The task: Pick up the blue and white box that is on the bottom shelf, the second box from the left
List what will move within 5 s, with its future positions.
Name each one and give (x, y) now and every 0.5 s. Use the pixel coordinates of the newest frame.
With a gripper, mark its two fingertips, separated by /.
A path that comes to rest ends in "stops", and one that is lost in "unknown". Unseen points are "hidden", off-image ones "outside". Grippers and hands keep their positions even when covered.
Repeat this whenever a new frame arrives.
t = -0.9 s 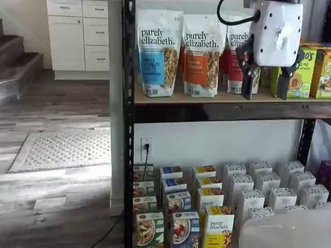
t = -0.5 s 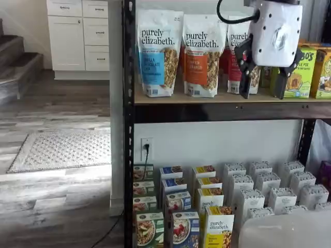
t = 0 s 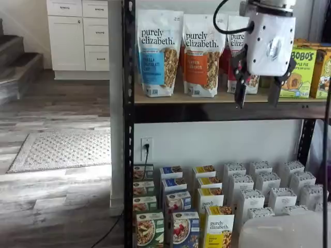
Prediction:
robot gripper: (240, 107)/(273, 106) (231, 124)/(262, 124) (219, 151)/(249, 150) (211, 172)/(238, 172) (203, 186)/(231, 186) (199, 192)/(225, 191) (195, 196)/(220, 196) (190, 201)/(215, 201) (191, 206)/(215, 205) (190, 214)/(213, 213) (186, 218)/(209, 217)

